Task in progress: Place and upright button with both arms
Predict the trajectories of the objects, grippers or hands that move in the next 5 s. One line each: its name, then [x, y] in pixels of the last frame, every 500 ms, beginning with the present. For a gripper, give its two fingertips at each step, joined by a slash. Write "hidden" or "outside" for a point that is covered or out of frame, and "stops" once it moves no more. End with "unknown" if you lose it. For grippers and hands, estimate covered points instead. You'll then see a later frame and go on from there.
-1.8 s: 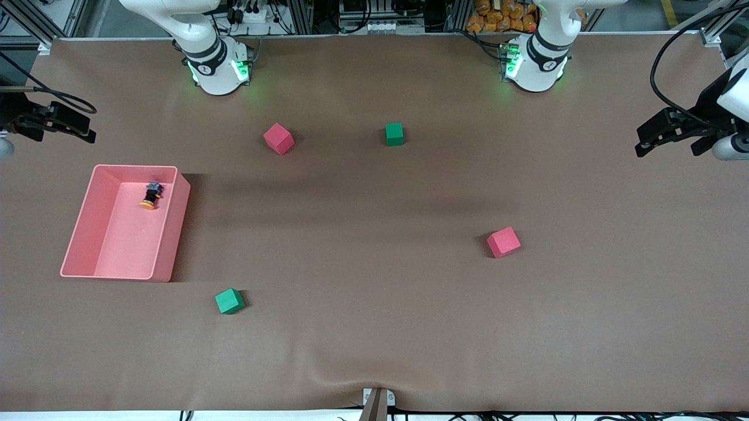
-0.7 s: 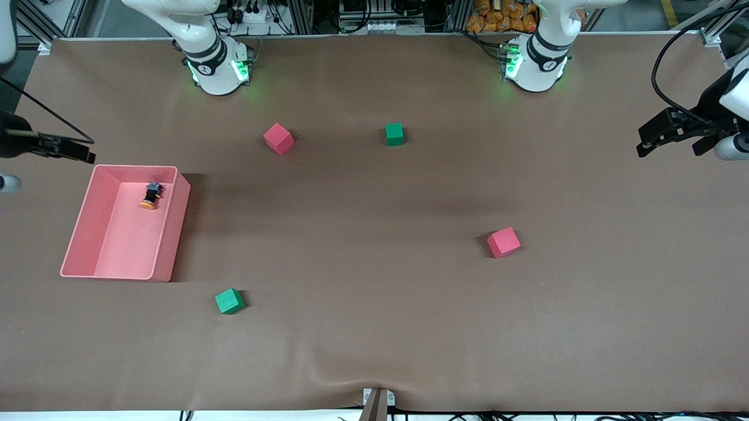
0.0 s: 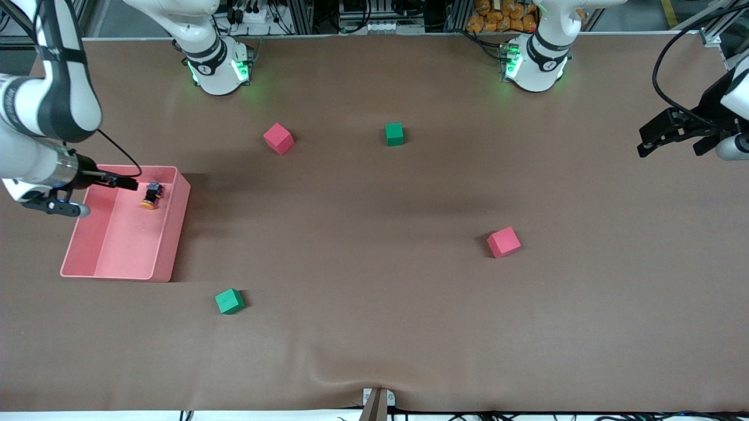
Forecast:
orange-capped black push button: [152, 195] [152, 195] [152, 195] [152, 195] [152, 195] [152, 195] [152, 195] [150, 194] [147, 192] [137, 194] [112, 199]
robot's right gripper: [101, 179]/[134, 186] [112, 189]/[143, 195] [110, 192]/[139, 195] [122, 197]/[151, 199] [130, 197]/[158, 198] [130, 197]/[158, 198] [128, 197]/[156, 198] [130, 194]/[157, 196] [140, 193]/[151, 194] [136, 196]/[147, 197] [102, 201]/[115, 201]

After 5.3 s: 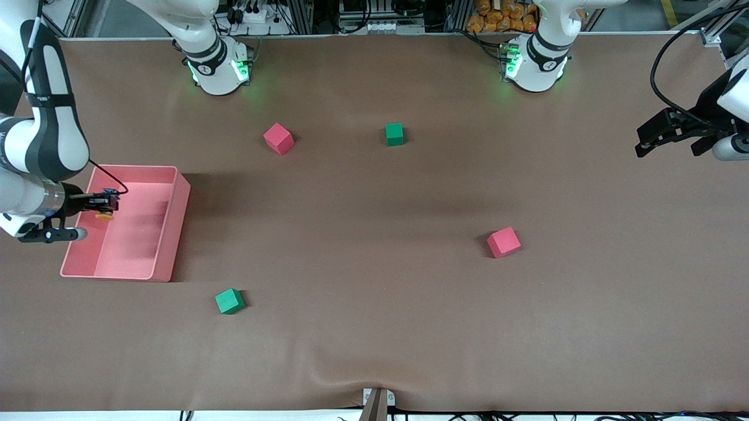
orange-capped black push button: [108, 203] [167, 222] [224, 240] [272, 245] [321, 244] [382, 221] [407, 209] [398, 223] [393, 230] stops
robot's left gripper: [640, 153]/[692, 151] [639, 153]/[691, 151] [637, 155]/[689, 153] [634, 155]/[686, 154] [631, 155]/[683, 154] [631, 156]/[682, 155] [630, 156]/[681, 155] [618, 160]/[668, 160] [606, 164]/[655, 165] [588, 171]/[635, 173] [557, 186]/[600, 190]
robot's right gripper: [102, 207]/[116, 206] [163, 227]/[177, 223] [219, 244]/[233, 241] [245, 260]/[259, 257] [314, 259]/[327, 254] [372, 231]/[384, 227] [398, 214]/[410, 210] [390, 226]/[401, 223] [380, 233]/[407, 225] [378, 237]/[408, 228] [330, 269]/[362, 266]

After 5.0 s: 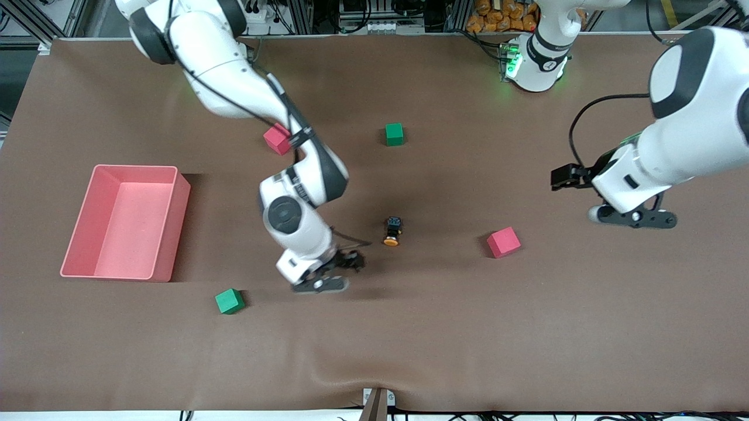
robot's left gripper: [554, 187]/[597, 191] [507, 200]/[548, 202] [470, 214]/[509, 216] [426, 220]/[462, 221] [403, 221]/[438, 220] [375, 219]/[407, 220] [375, 215]/[406, 220] [380, 218]/[409, 223] stops
robot's right gripper: [324, 272]/[356, 269] [248, 308]/[280, 309] [162, 321]/[196, 323] [100, 318]/[134, 322] [84, 297]/[118, 302] [107, 261]/[140, 264] [84, 212]/[121, 213] [9, 170]/[52, 173] outside/[38, 170] outside/[42, 171] [12, 169]/[55, 169]

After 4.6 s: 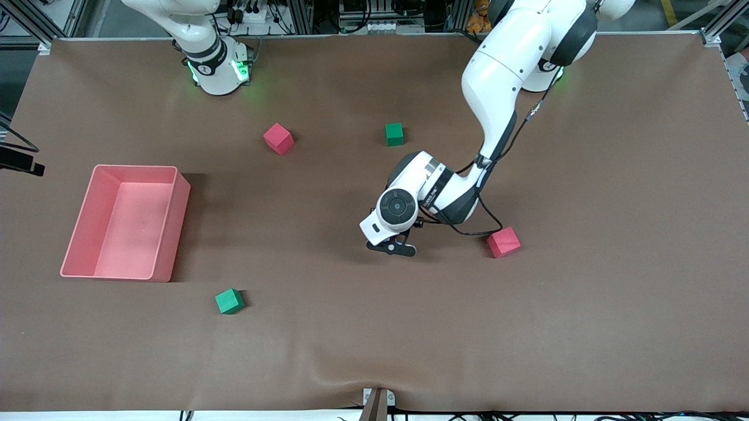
orange-capped black push button: hidden hidden hidden hidden hidden [403, 247] [395, 241] [402, 226] [408, 218] [394, 210] [372, 207]
robot's left gripper: [384, 219]/[407, 223] [384, 221]/[405, 224] [385, 222]/[401, 224] [386, 223]/[399, 225] [384, 227]/[397, 229] [390, 237]/[404, 236] [383, 237]/[397, 231] [386, 227]/[398, 218] [400, 222]/[410, 211] [387, 217]/[398, 208] [363, 216]/[375, 209]
robot's right gripper: outside/[41, 171] [15, 166]/[59, 167] [22, 122]/[68, 126] [11, 118]/[60, 121] [14, 127]/[65, 129] [17, 134]/[68, 135] [21, 145]/[73, 145] [15, 140]/[66, 141] [25, 139]/[76, 139] [38, 139]/[87, 139] [26, 138]/[75, 139]

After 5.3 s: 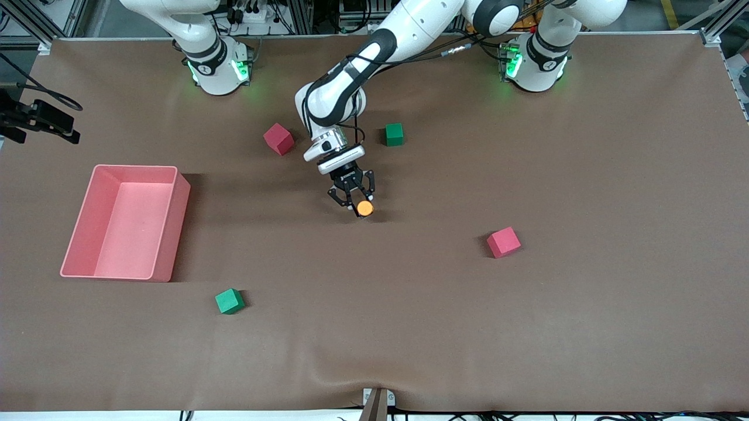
robot's left gripper: [359, 216]/[371, 210] [353, 217]/[365, 212] [352, 214]/[364, 209] [353, 213]/[365, 209] [347, 213]/[367, 206] [340, 195]/[360, 187] [339, 161]/[359, 152] [350, 183]/[372, 171] [385, 239]/[411, 228] [451, 301]/[480, 293] [536, 308]/[567, 303]
robot's right gripper: [27, 139]/[76, 139] [28, 139]/[77, 139] [25, 140]/[74, 141] [46, 144]/[95, 142] [48, 144]/[96, 141] [43, 142]/[91, 141] [42, 142]/[90, 140] [41, 139]/[89, 138] [40, 139]/[89, 138] [37, 138]/[86, 137] [27, 136]/[74, 138]

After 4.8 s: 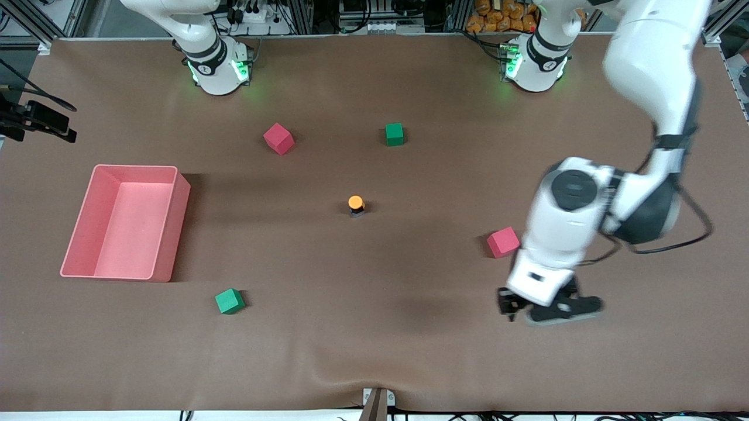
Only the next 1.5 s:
robot's left gripper: [508, 318]/[539, 313] [566, 257]/[597, 250] [618, 154]/[650, 148] [636, 131]/[673, 127]

